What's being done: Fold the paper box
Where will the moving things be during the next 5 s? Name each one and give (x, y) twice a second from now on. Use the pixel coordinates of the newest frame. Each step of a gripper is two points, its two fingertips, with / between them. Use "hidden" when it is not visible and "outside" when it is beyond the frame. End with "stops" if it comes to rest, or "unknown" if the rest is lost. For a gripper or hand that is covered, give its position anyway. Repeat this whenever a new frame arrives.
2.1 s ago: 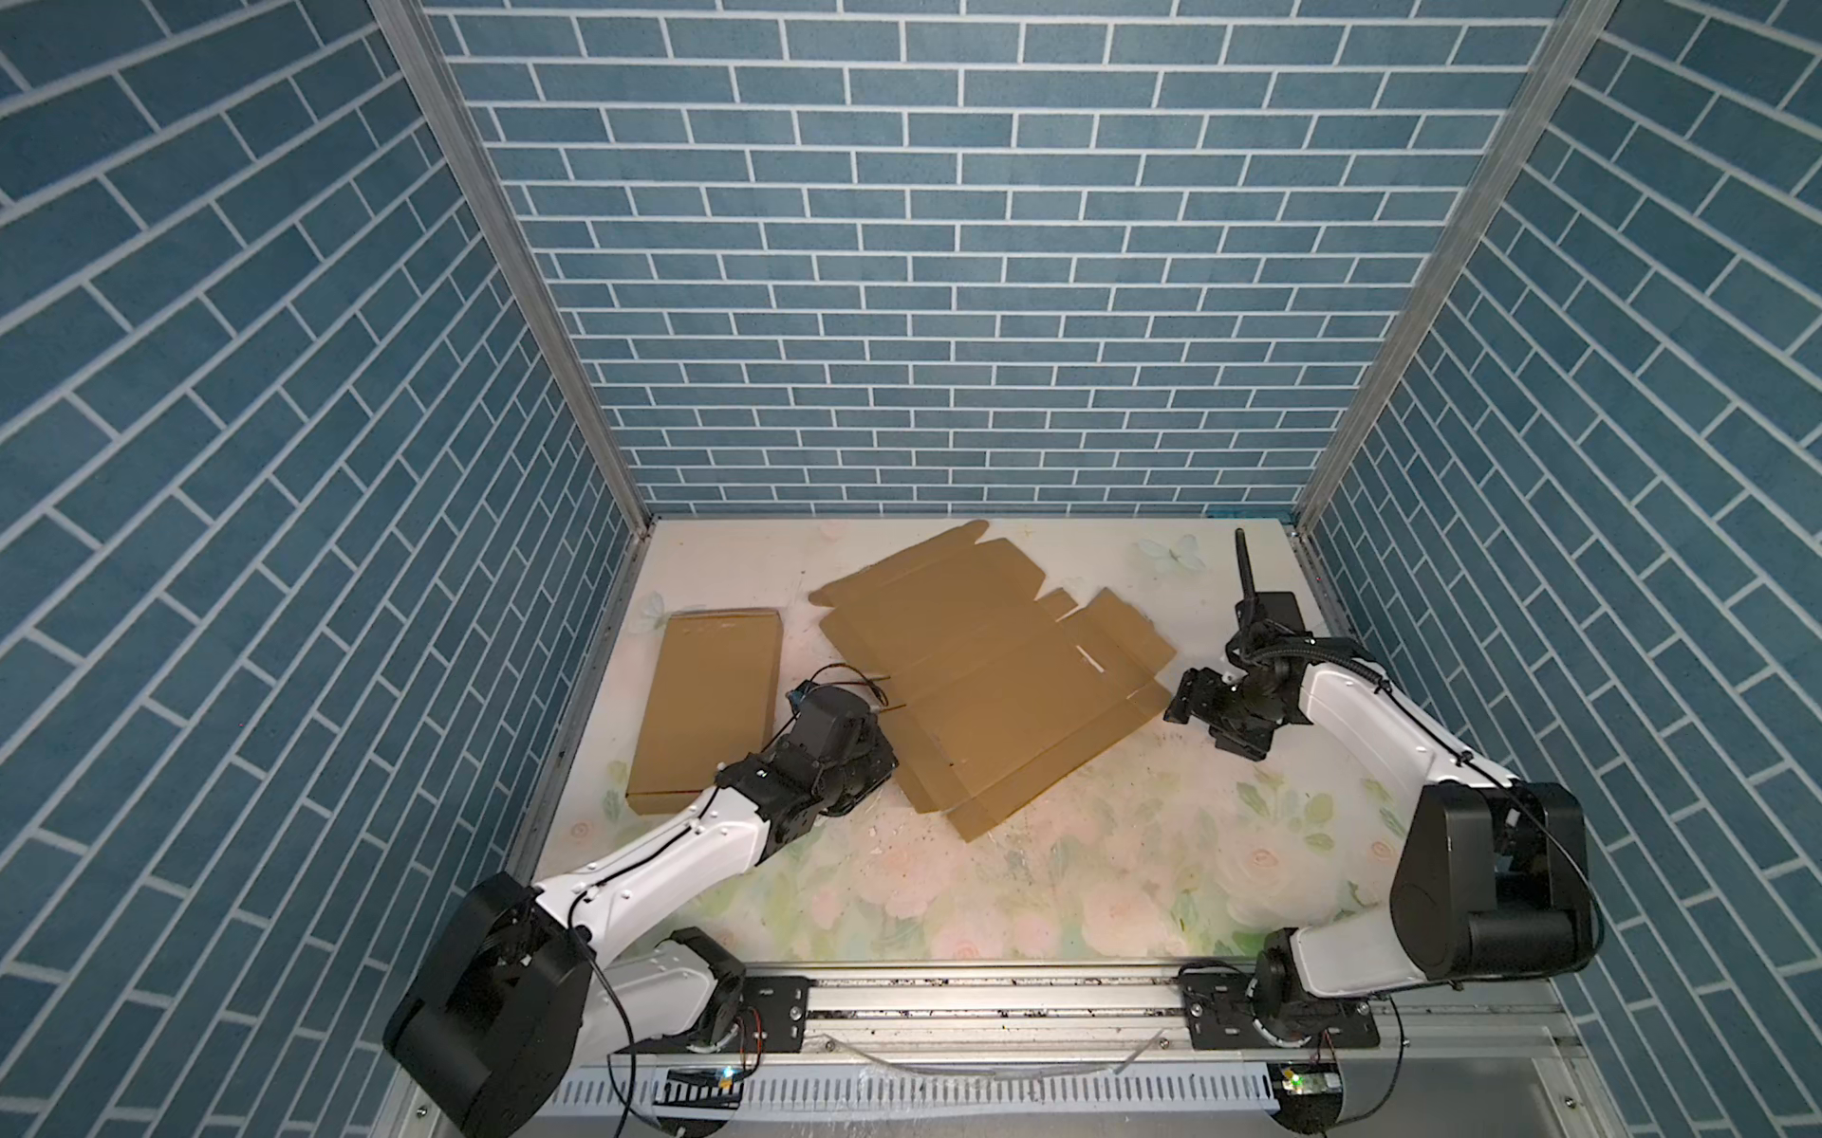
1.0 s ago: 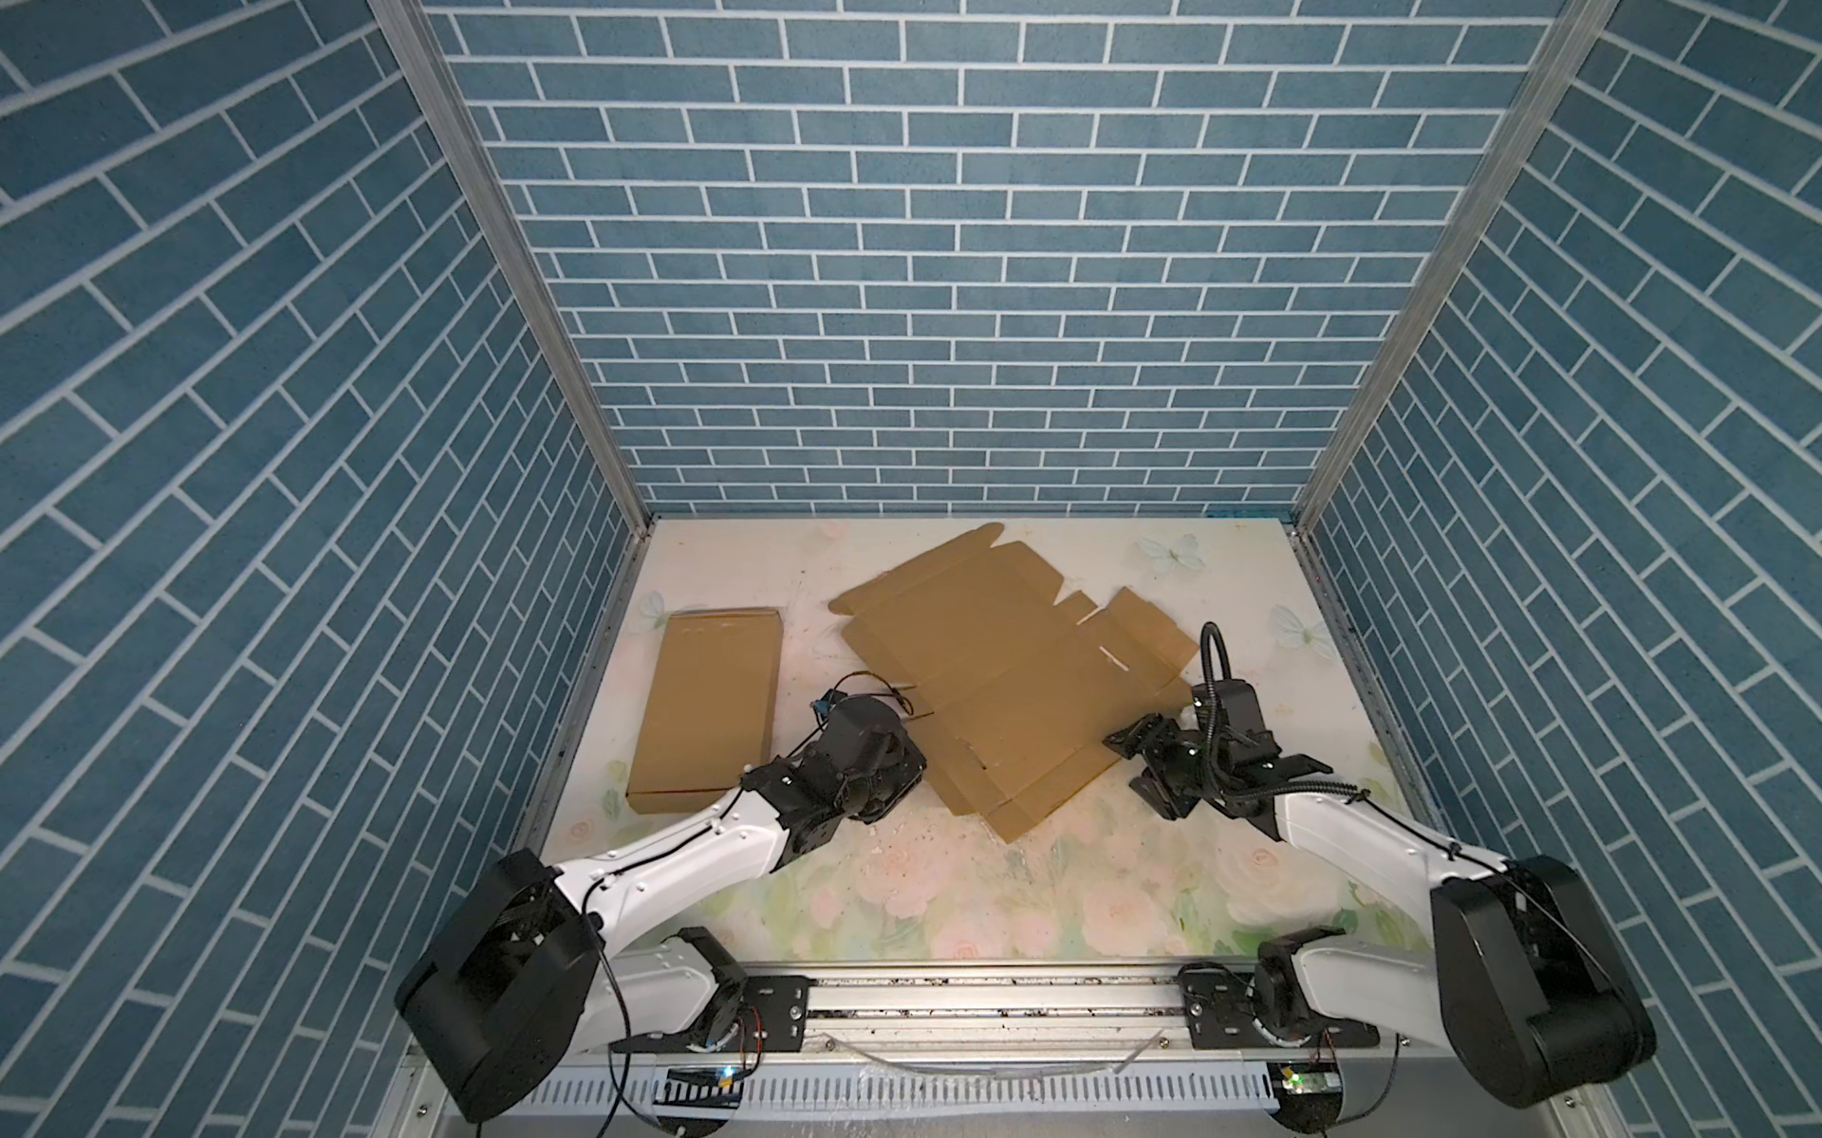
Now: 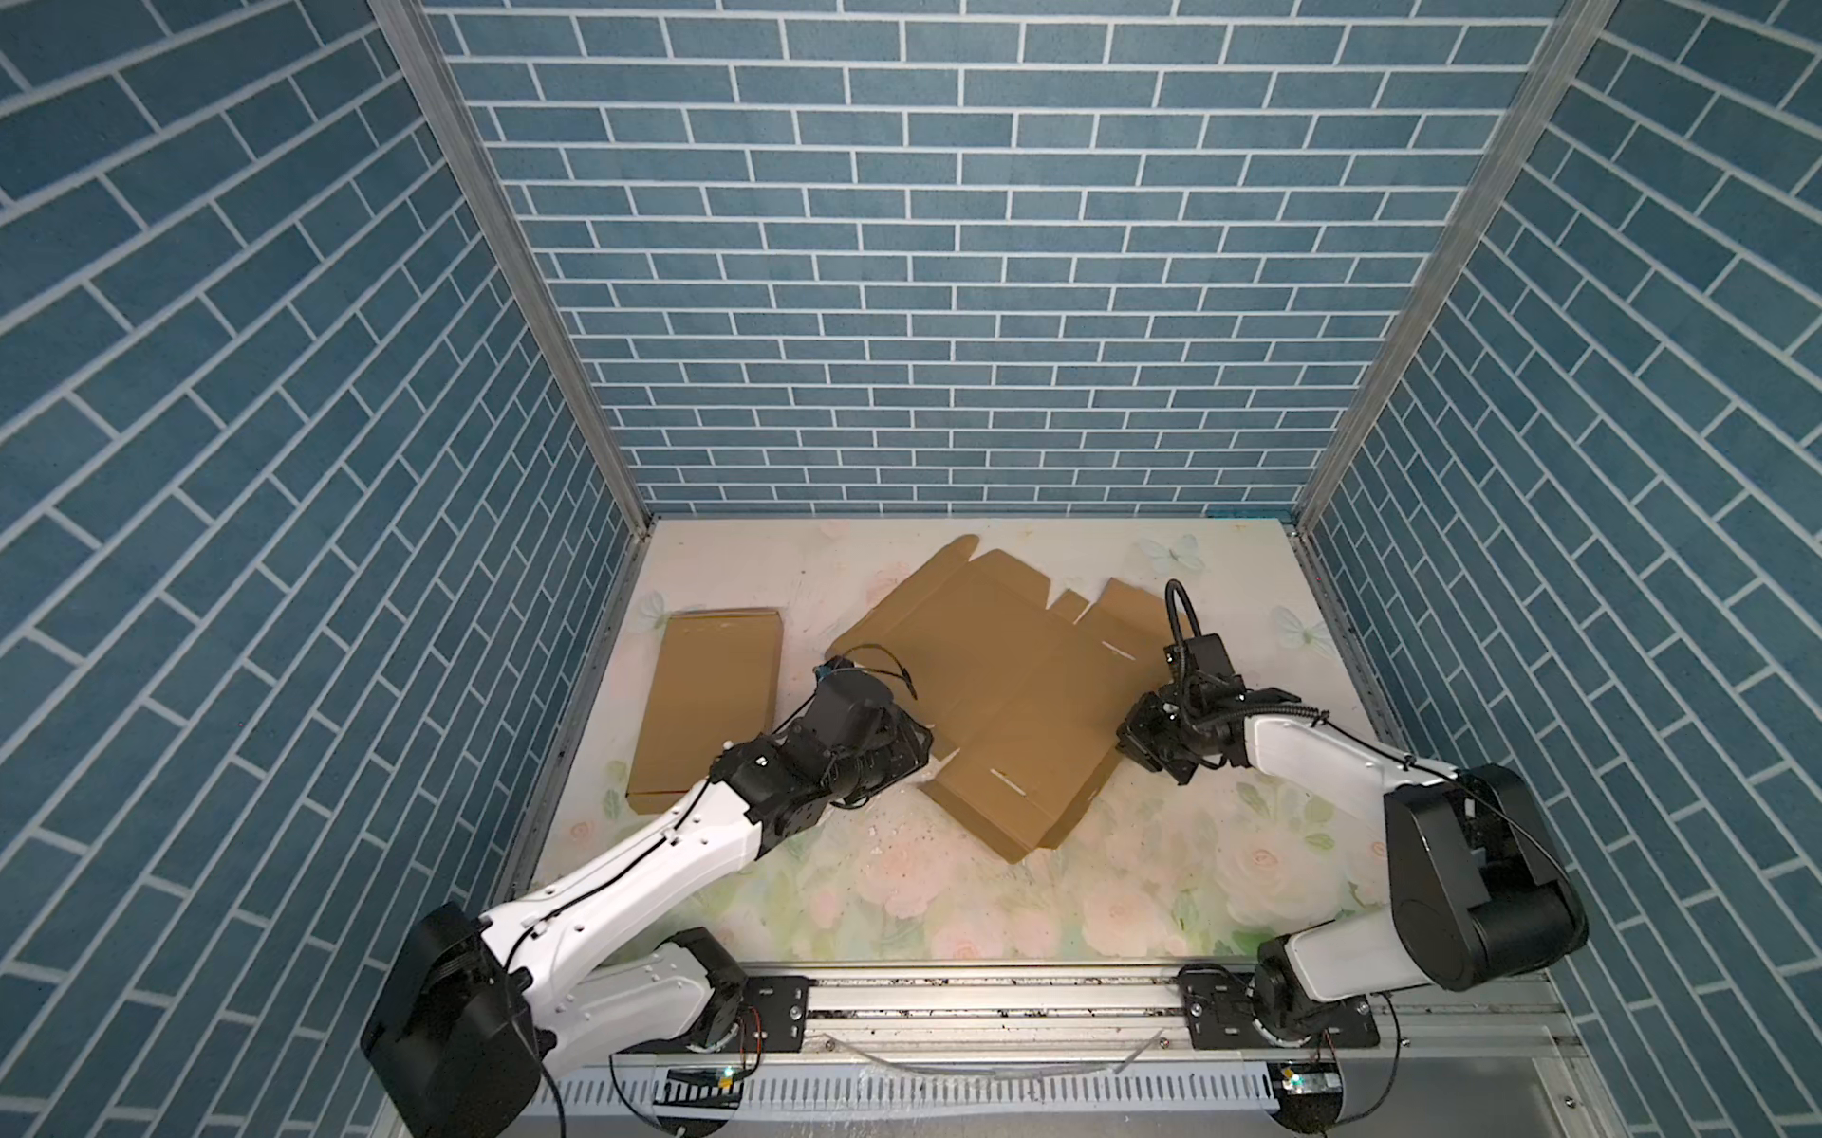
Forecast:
brown cardboard box with flaps: (1002, 688) (1048, 731) (1042, 731) (1049, 727) (1057, 711) (1056, 708) (1051, 734) stops
robot's left gripper: (904, 751)/(929, 735) (943, 724)/(968, 718) (960, 755)/(982, 752) (977, 765)/(998, 762) (916, 662)/(948, 658) (850, 642)/(883, 634) (837, 631)/(874, 623) (842, 622)/(879, 614) (885, 617)/(921, 611) (926, 604)/(959, 600) (958, 626)/(989, 623)
robot's right gripper: (1119, 747)/(1120, 748) (1182, 718)/(1183, 718) (1153, 692)/(1154, 691) (1147, 687)/(1148, 687) (1161, 623)/(1162, 622) (1096, 579)/(1096, 578) (1075, 605)/(1075, 605) (1056, 645)/(1057, 644) stops

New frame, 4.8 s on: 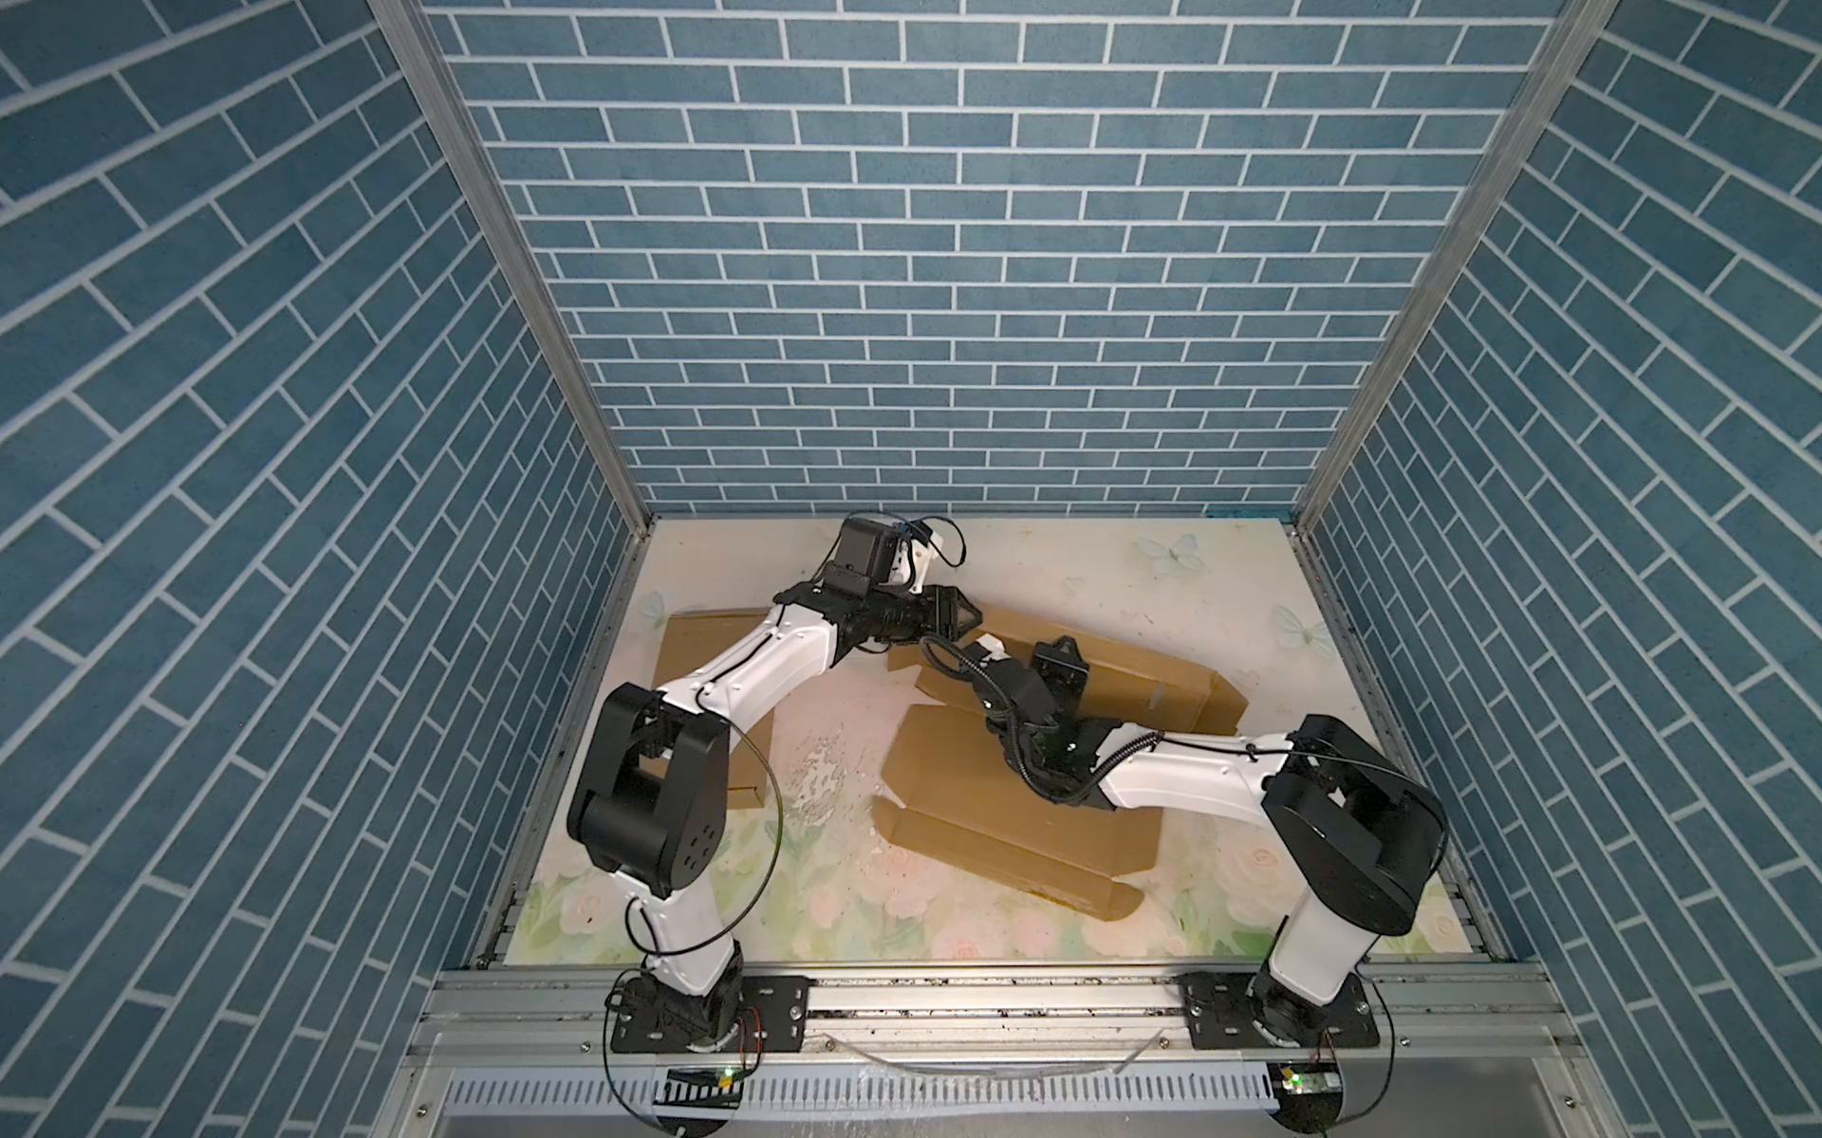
robot's left gripper: (949, 620)/(980, 617) (904, 609)/(934, 603) (830, 597)/(854, 588) (895, 603)/(919, 599) (909, 638)/(931, 637) (908, 659)/(933, 659) (923, 670)/(948, 674) (926, 660)/(951, 668) (937, 666)/(951, 671) (940, 662)/(942, 663) (931, 664)/(933, 665)
robot's right gripper: (1069, 640)/(1070, 640) (1070, 637)/(1071, 637) (1070, 636)/(1070, 635) (1068, 634)/(1069, 634) (1068, 639)/(1068, 638) (1069, 640)/(1070, 639) (1069, 639)/(1069, 639) (1068, 640)/(1069, 639) (1069, 640)/(1069, 640) (1055, 658)/(1062, 642) (1029, 668)/(1058, 638)

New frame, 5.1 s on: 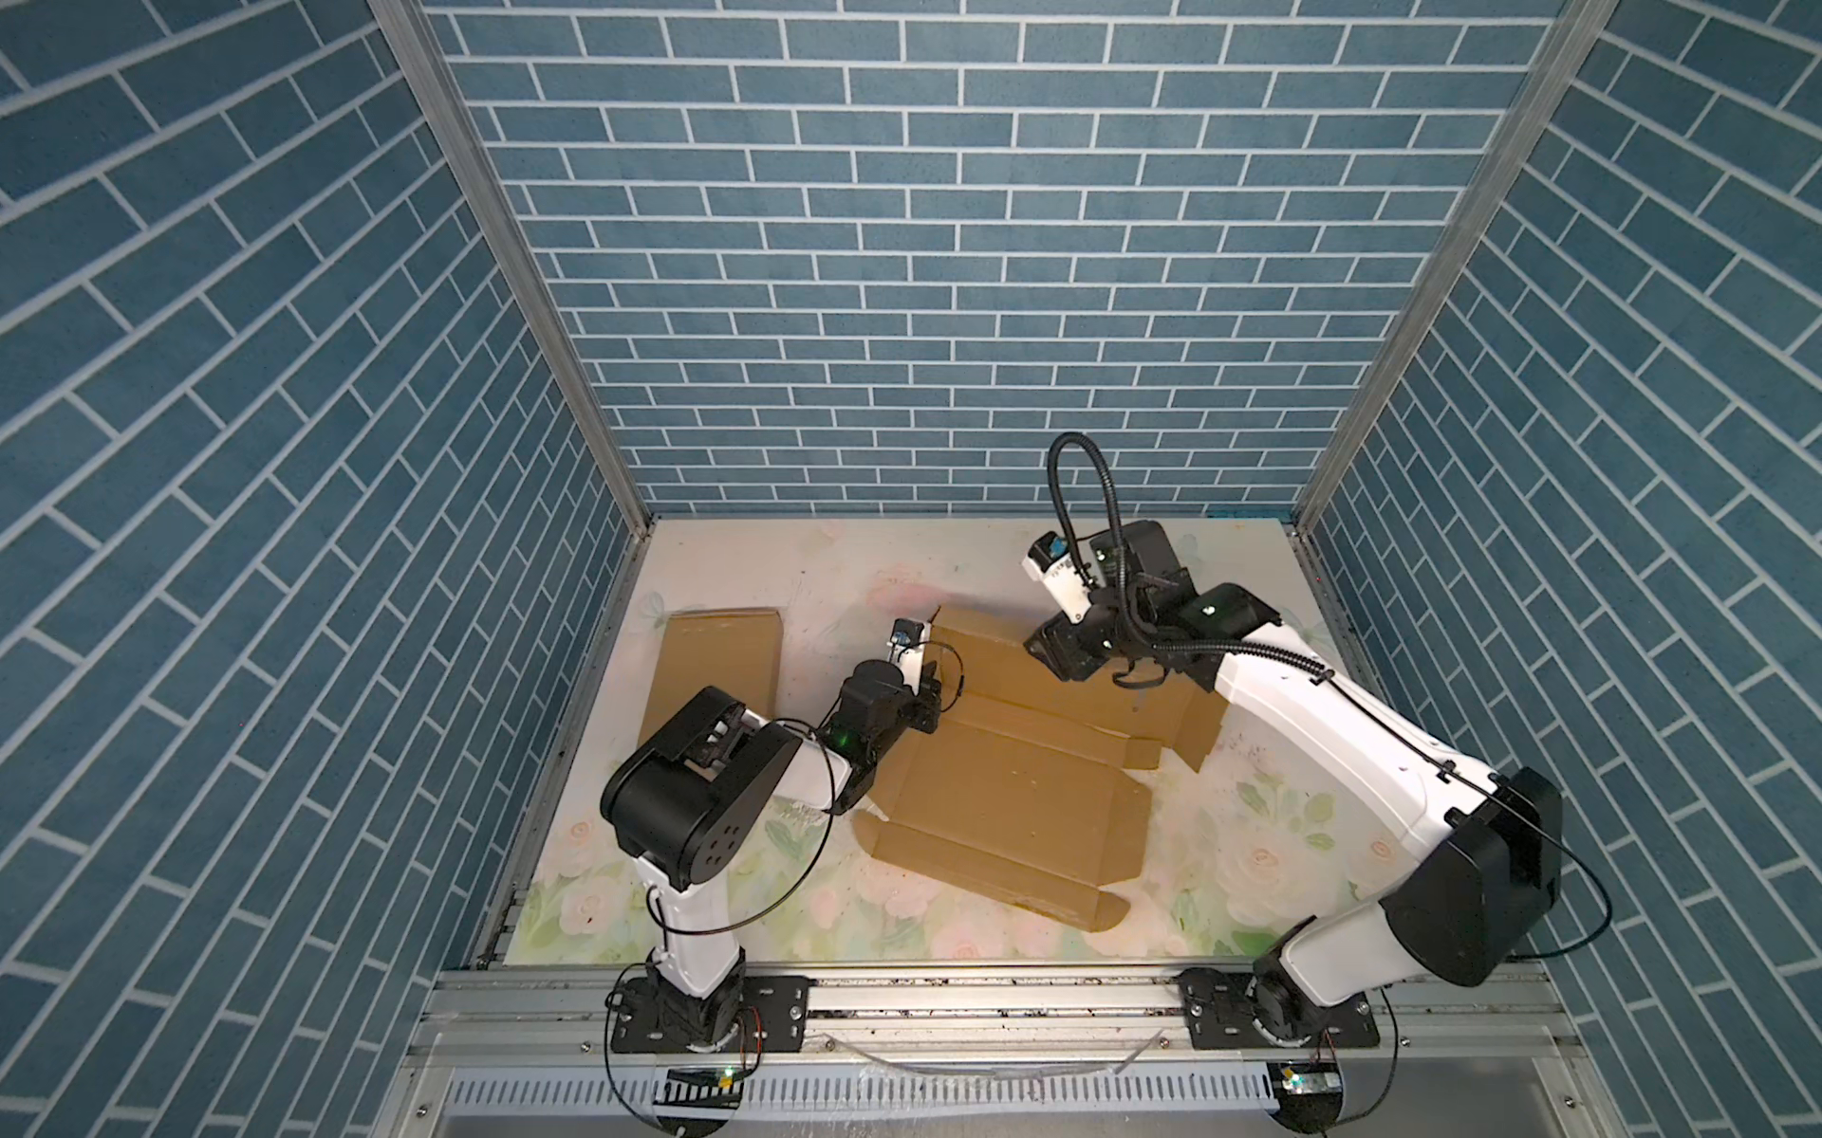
robot's left gripper: (931, 665)/(934, 666) (929, 663)/(931, 664) (927, 664)/(930, 665) (902, 664)/(927, 669) (926, 625)/(933, 626) (907, 644)/(931, 648) (906, 677)/(927, 680) (922, 675)/(926, 675) (898, 684)/(902, 685) stops
robot's right gripper: (1026, 647)/(1058, 622) (1010, 632)/(1045, 620) (1004, 627)/(1036, 615) (1003, 626)/(1032, 615) (1001, 624)/(1028, 614) (1001, 624)/(1027, 615) (1001, 624)/(1026, 615) (1001, 623)/(1030, 613) (1086, 606)/(1124, 607) (1111, 625)/(1145, 637) (1088, 639)/(1126, 654)

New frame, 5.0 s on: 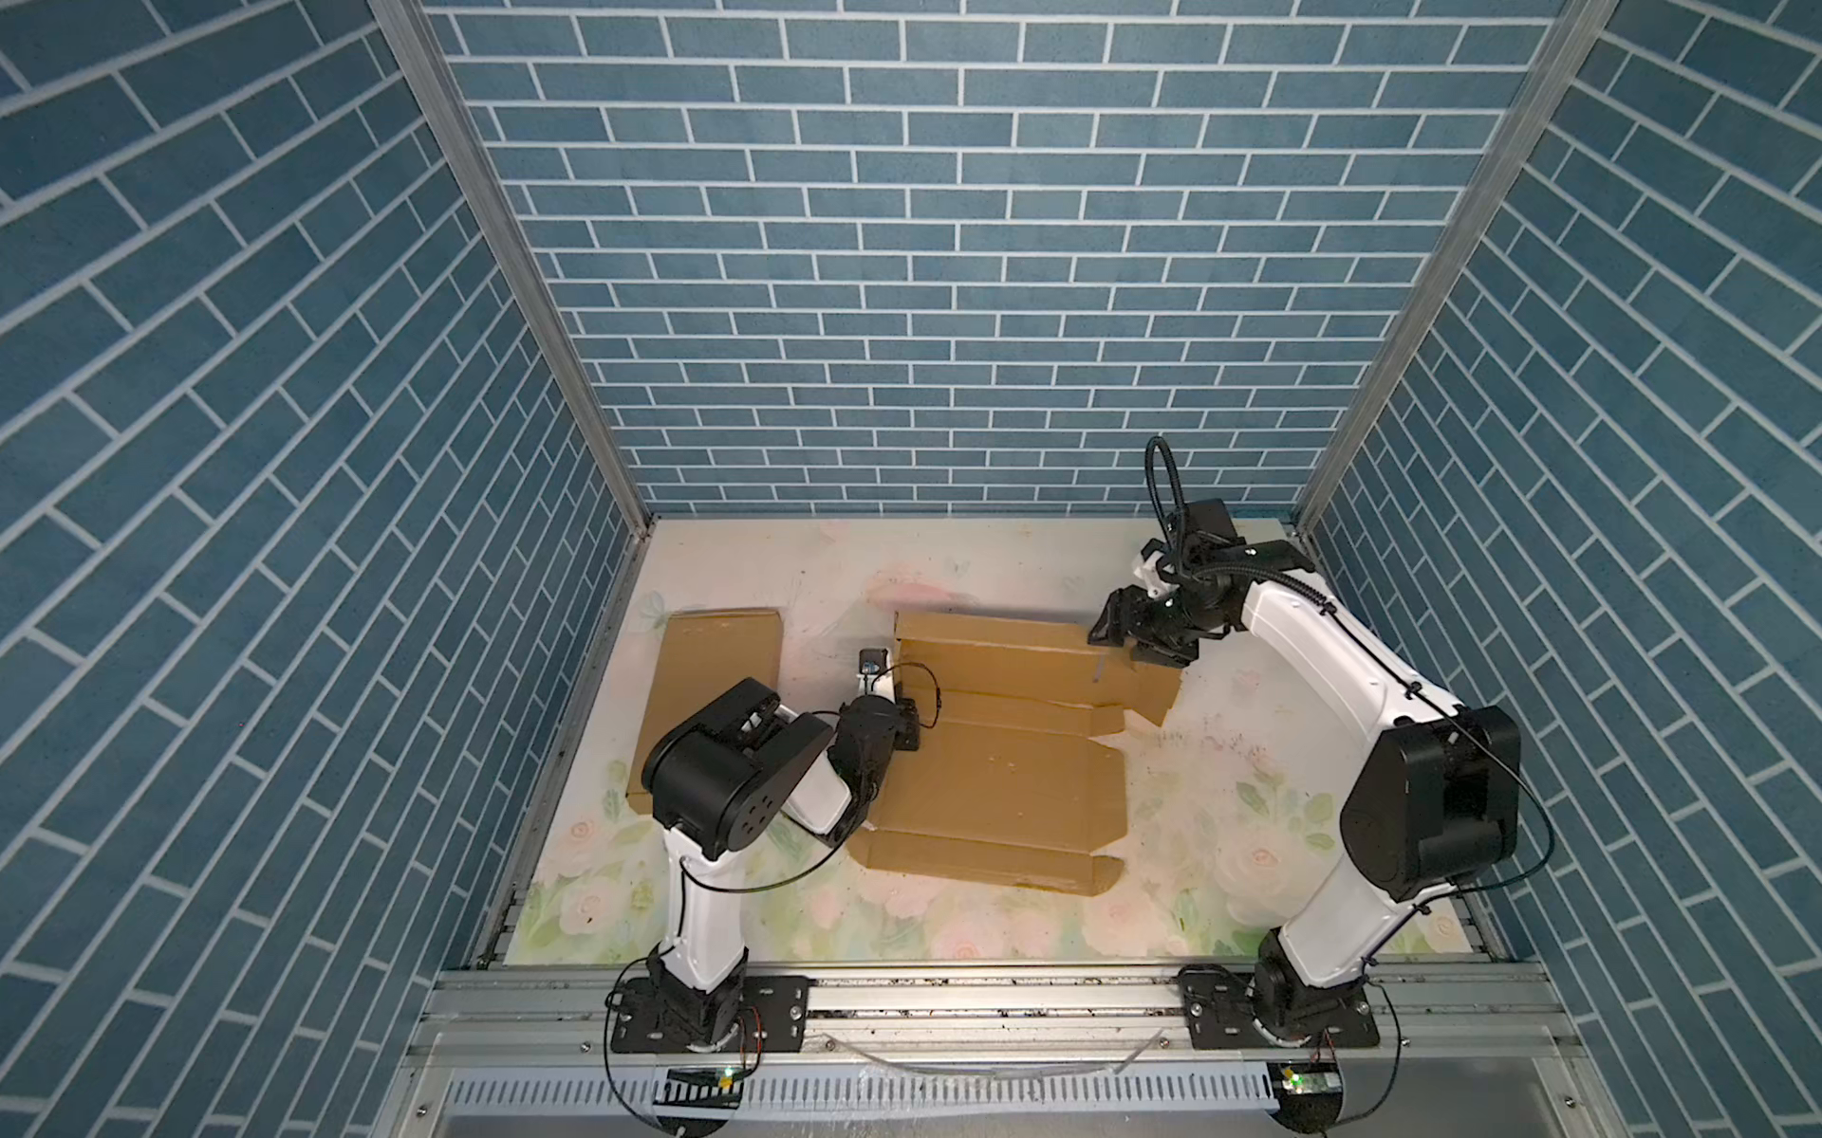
robot's right gripper: (1090, 640)/(1129, 655) (1068, 635)/(1088, 650) (1139, 613)/(1163, 631) (1185, 647)/(1213, 659) (1121, 667)/(1146, 671) (1100, 687)/(1127, 688) (1093, 698)/(1118, 696) (1085, 680)/(1111, 674) (1091, 655)/(1103, 654) (1110, 655)/(1112, 655) (1108, 704)/(1132, 706)

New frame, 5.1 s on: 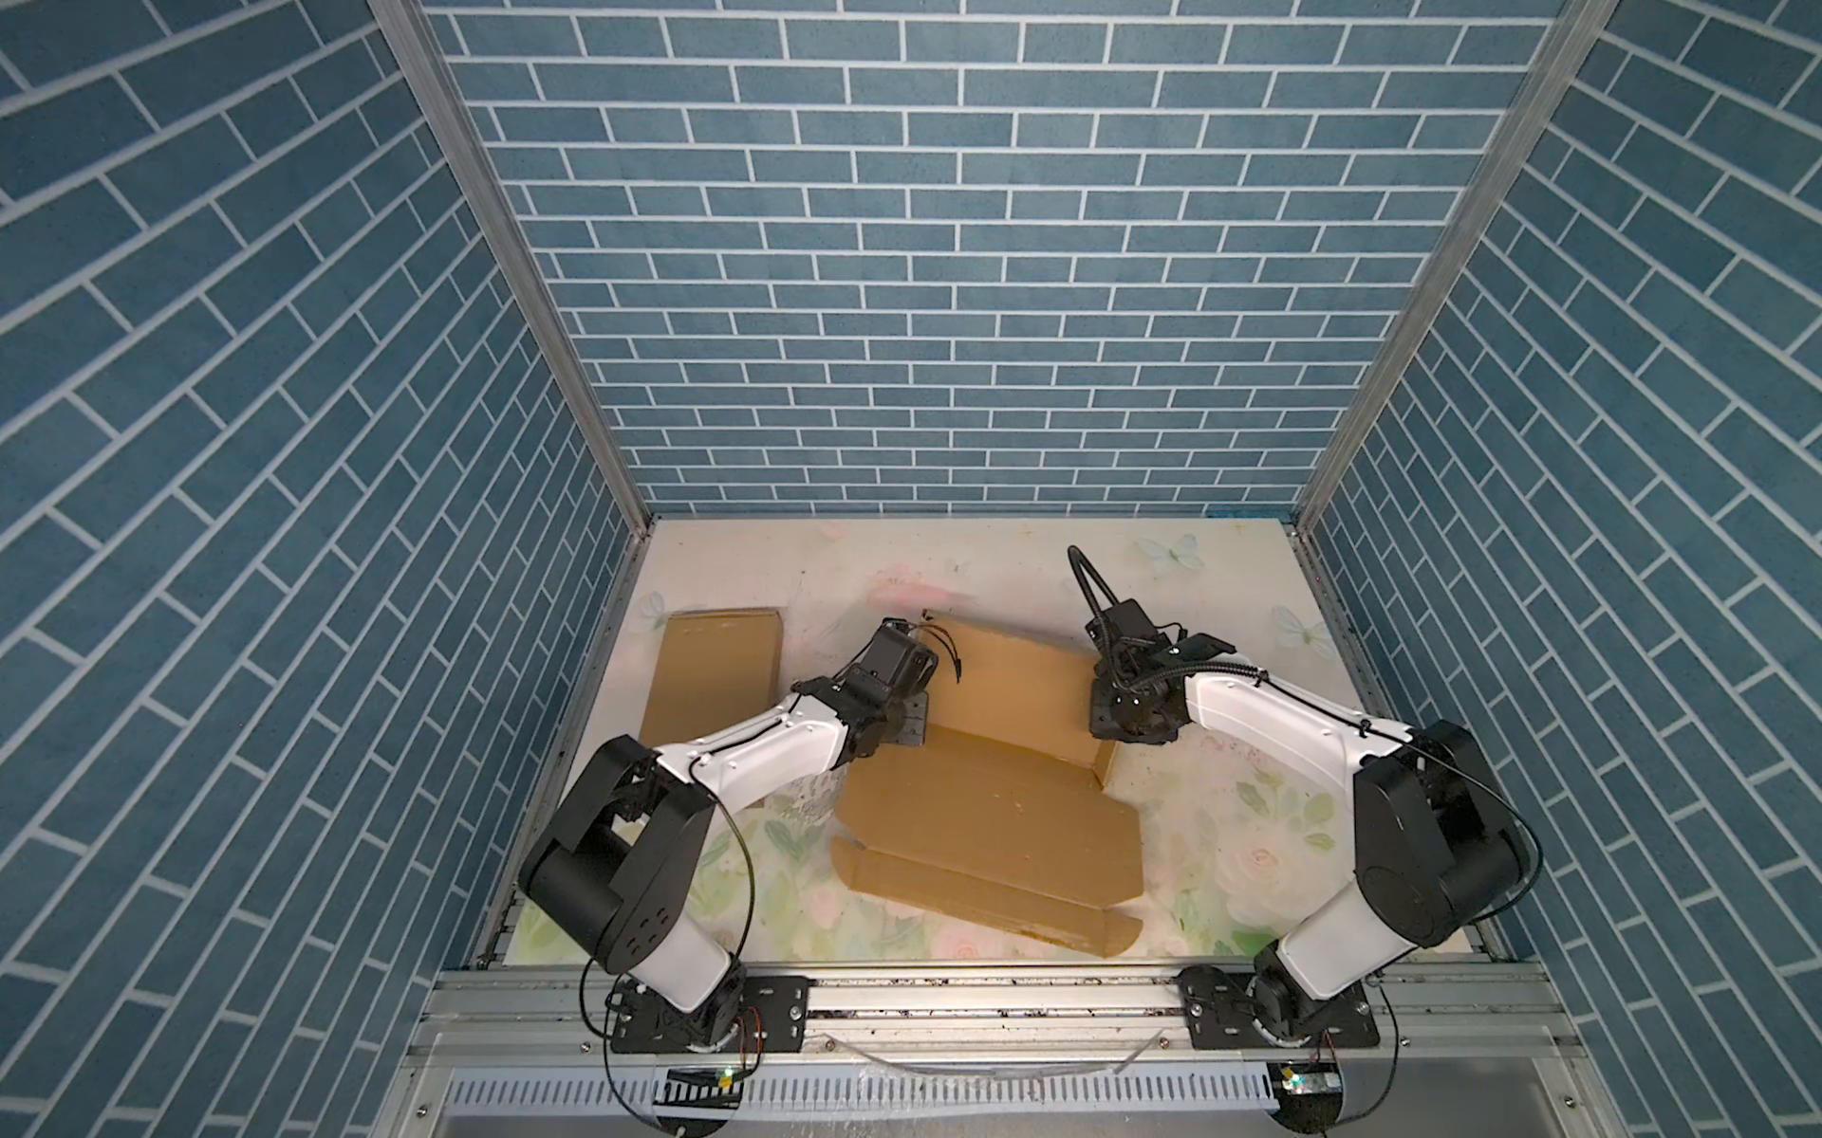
brown cardboard box with flaps: (996, 788) (994, 802) (989, 795) (1006, 773) (1022, 734) (1036, 691) (991, 674) stops
robot's left gripper: (899, 710)/(903, 710) (903, 733)/(907, 734) (909, 744)/(916, 747) (909, 726)/(927, 735) (926, 648)/(962, 663) (876, 528)/(920, 544) (810, 537)/(872, 554) (752, 576)/(827, 574) (720, 592)/(773, 560) (691, 639)/(755, 612) (696, 646)/(765, 629)
robot's right gripper: (1099, 724)/(1130, 727) (1098, 741)/(1152, 745) (1052, 697)/(1095, 688) (1025, 704)/(1050, 700) (1049, 686)/(1060, 687) (1092, 699)/(1102, 708) (1068, 731)/(1085, 753) (1110, 681)/(1145, 694) (1127, 648)/(1187, 672) (1092, 652)/(1137, 654) (1064, 645)/(1100, 638)

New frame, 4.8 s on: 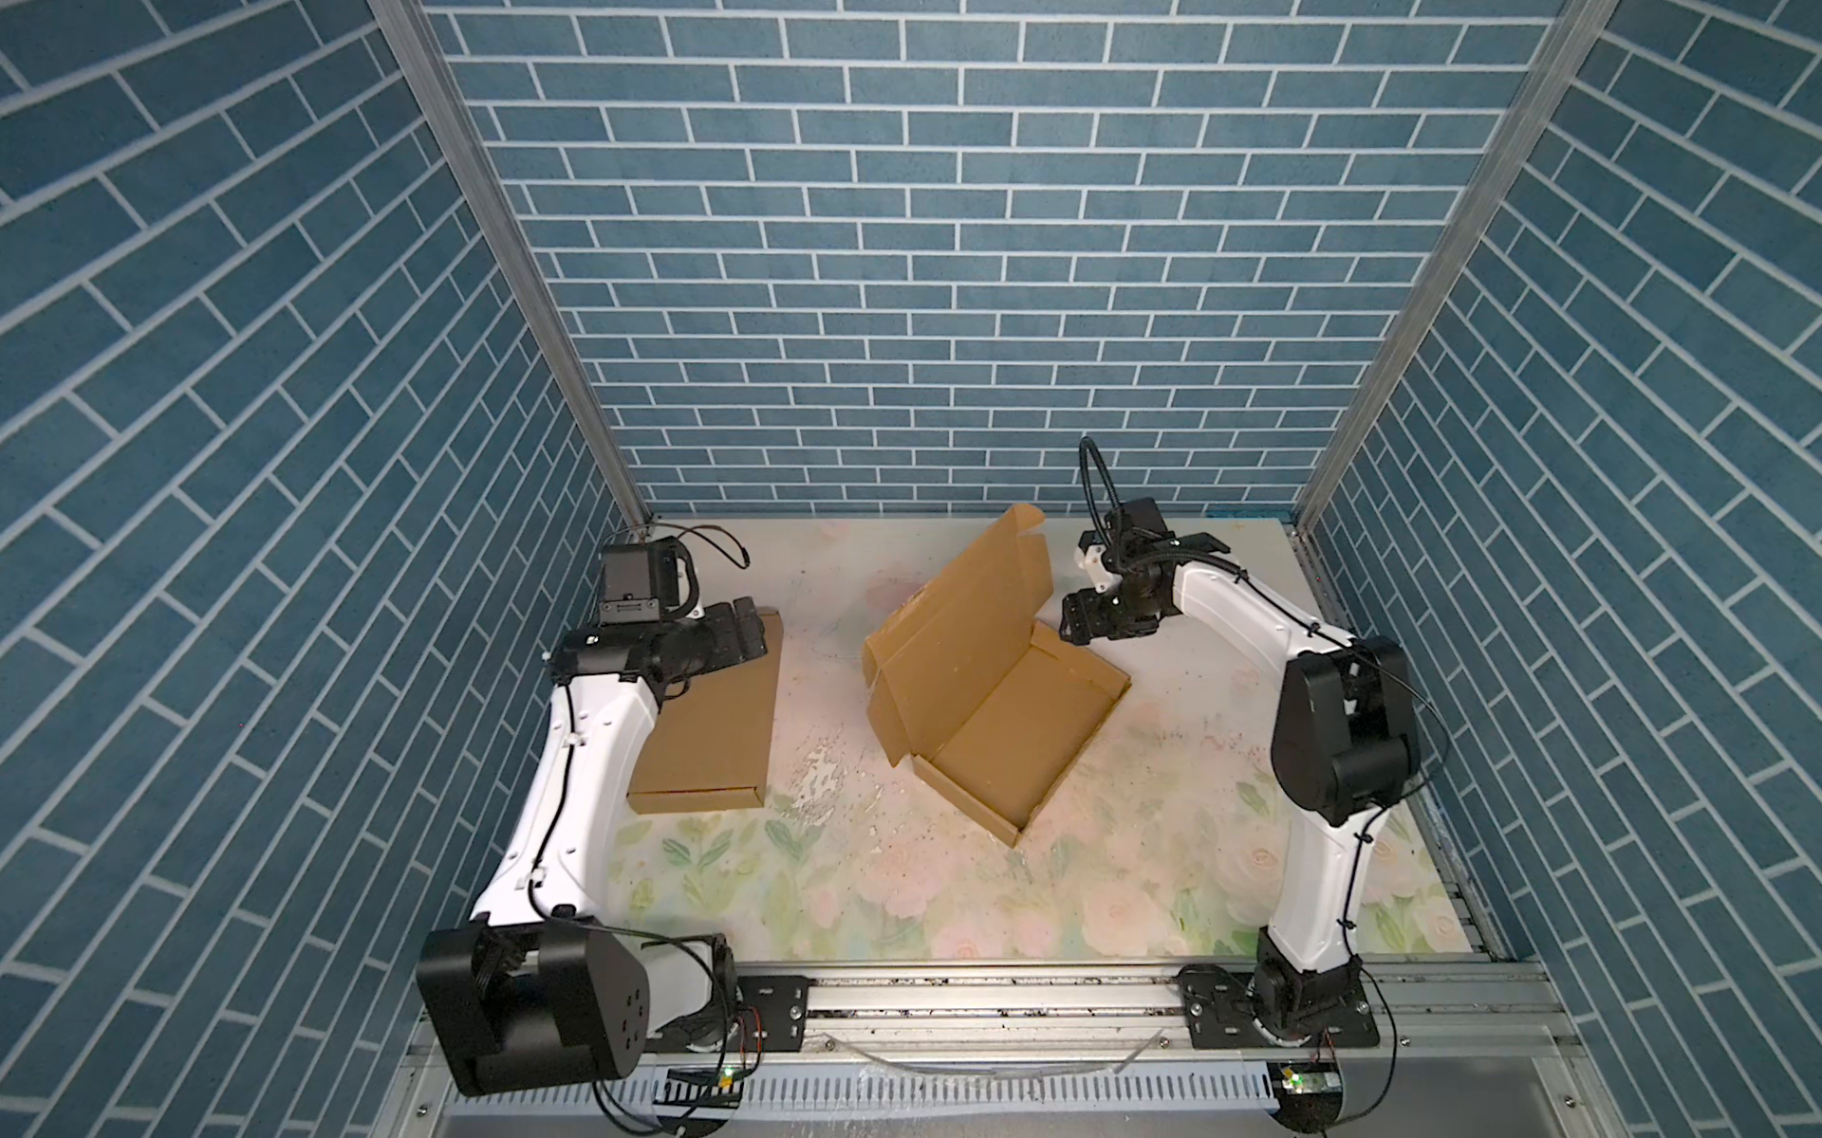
brown cardboard box with flaps: (991, 674) (999, 671) (1010, 660) (1019, 652) (1019, 652) (1021, 652) (1025, 650) (1039, 634) (1049, 636) (1055, 646) (1058, 656)
robot's left gripper: (692, 648)/(760, 627) (704, 644)/(771, 630) (758, 628)/(816, 623) (839, 619)/(877, 625) (870, 609)/(898, 614) (894, 610)/(905, 613) (907, 615)/(909, 615) (931, 587)/(932, 587) (951, 571)/(951, 571) (952, 594)/(952, 594) (952, 602)/(953, 602)
robot's right gripper: (1064, 634)/(1106, 628) (1076, 656)/(1095, 654) (1118, 708)/(1132, 711) (1145, 620)/(1183, 624) (1132, 576)/(1163, 567) (1123, 576)/(1132, 571) (1123, 588)/(1123, 588) (1144, 593)/(1144, 593) (1153, 599)/(1154, 599) (1155, 624)/(1156, 624) (1153, 630)/(1153, 630)

